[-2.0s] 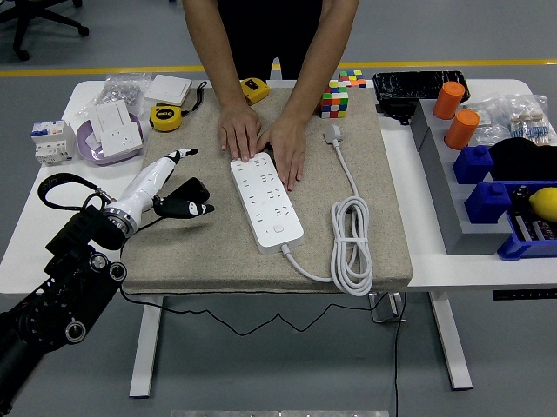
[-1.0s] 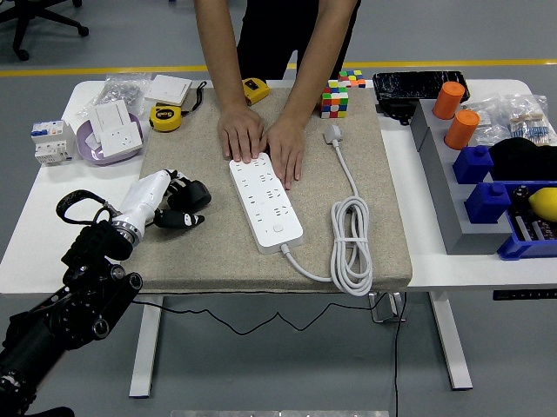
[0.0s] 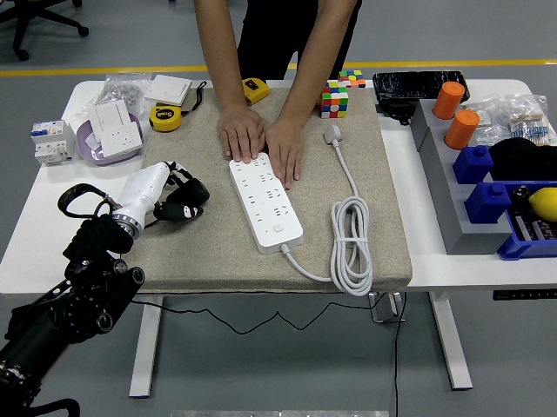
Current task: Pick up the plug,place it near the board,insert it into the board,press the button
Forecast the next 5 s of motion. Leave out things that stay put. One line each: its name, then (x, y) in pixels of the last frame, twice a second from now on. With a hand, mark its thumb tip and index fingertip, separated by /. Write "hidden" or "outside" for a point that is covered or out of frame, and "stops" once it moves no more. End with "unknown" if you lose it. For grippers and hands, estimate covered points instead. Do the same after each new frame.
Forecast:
black power adapter plug: (188, 196) (185, 193) (187, 195) (190, 194) (205, 183) (241, 177) (258, 184) (259, 192) (240, 188) (238, 194) (238, 197)
black and white robot hand: (203, 210)/(192, 180) (200, 204)/(189, 178) (202, 206)/(191, 180) (205, 205)/(192, 179) (219, 196)/(208, 168) (252, 194)/(246, 161) (268, 201)/(265, 167) (270, 208)/(268, 175) (250, 203)/(249, 172) (247, 209)/(247, 178) (247, 212)/(247, 180)

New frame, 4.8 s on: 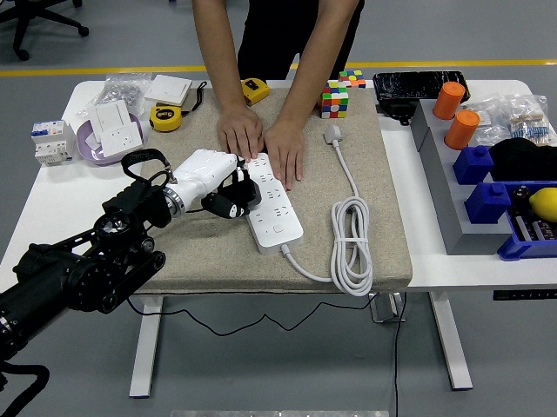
black and white robot hand: (249, 211)/(248, 180) (245, 213)/(245, 181) (242, 217)/(244, 185) (245, 222)/(249, 185) (266, 206)/(259, 167) (245, 156)/(234, 131) (226, 174)/(215, 157) (236, 208)/(222, 188) (249, 212)/(235, 190) (249, 211)/(236, 189) (253, 216)/(233, 191)
human hand on the left: (261, 146)/(254, 158) (254, 146)/(244, 159) (250, 147)/(239, 161) (256, 145)/(246, 160) (261, 142)/(255, 158) stops
human hand on the right: (263, 148)/(278, 179) (256, 152)/(278, 178) (253, 154)/(279, 178) (255, 155)/(276, 178) (261, 150)/(276, 178) stops

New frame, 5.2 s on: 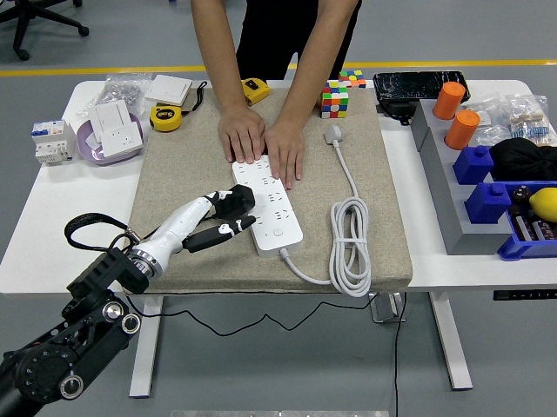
black and white robot hand: (255, 219)/(231, 193) (268, 225)/(245, 193) (283, 232)/(268, 197) (289, 230)/(275, 193) (309, 239)/(301, 199) (292, 261)/(297, 228) (272, 260)/(288, 234) (269, 258)/(285, 232) (270, 255)/(285, 228) (270, 253)/(285, 228) (268, 250)/(283, 227)

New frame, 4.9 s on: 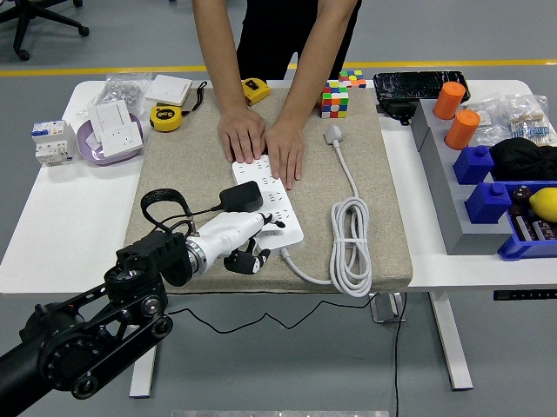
black and white robot hand: (268, 250)/(284, 227) (266, 251)/(281, 230) (263, 251)/(277, 232) (262, 249)/(276, 232) (265, 249)/(279, 233) (266, 247)/(280, 232) (266, 248)/(280, 232) (280, 235)/(294, 216) (308, 222)/(315, 184) (316, 240)/(316, 178) (300, 251)/(314, 201)

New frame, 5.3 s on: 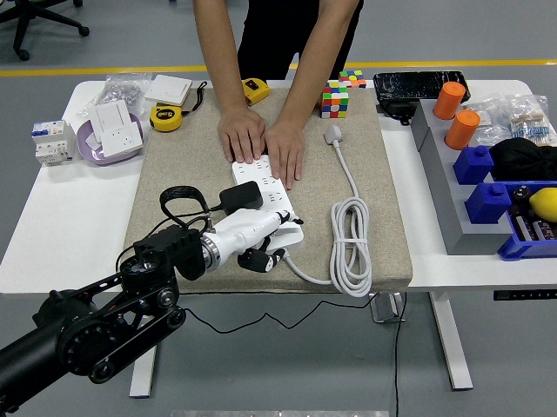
black and white robot hand: (283, 250)/(303, 222) (273, 248)/(292, 221) (262, 251)/(281, 227) (263, 251)/(281, 228) (261, 255)/(280, 232) (267, 249)/(287, 226) (288, 202)/(304, 181) (287, 183)/(286, 137) (269, 199)/(266, 156) (252, 217)/(250, 182) (253, 214)/(245, 182)

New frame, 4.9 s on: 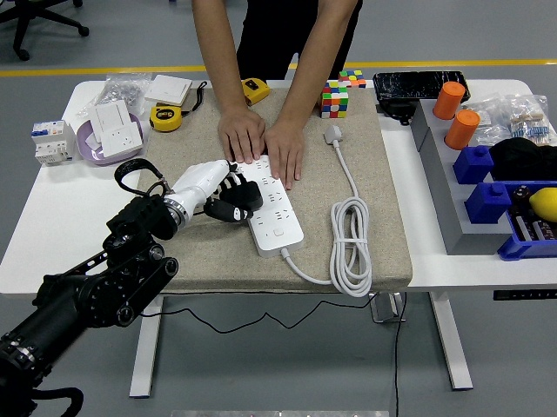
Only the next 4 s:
black power adapter plug: (241, 198) (242, 195) (231, 183) (204, 187) (193, 199) (194, 203) stops
black and white robot hand: (252, 215)/(245, 182) (255, 210)/(244, 182) (246, 196)/(231, 169) (221, 199)/(204, 173) (207, 212)/(195, 185) (212, 174)/(192, 143) (182, 140)/(173, 120) (127, 133)/(148, 134) (119, 135)/(147, 141)
human hand on the left: (263, 144)/(258, 159) (263, 144)/(258, 159) (263, 144)/(258, 159) (263, 144)/(258, 159) (251, 93)/(249, 108) (265, 35)/(261, 43) (280, 16)/(274, 19) (282, 11)/(278, 13) (279, 10)/(276, 14)
human hand on the right: (264, 148)/(276, 178) (264, 148)/(275, 178) (264, 148)/(275, 178) (264, 148)/(276, 178) (270, 91)/(273, 116) outside outside outside outside

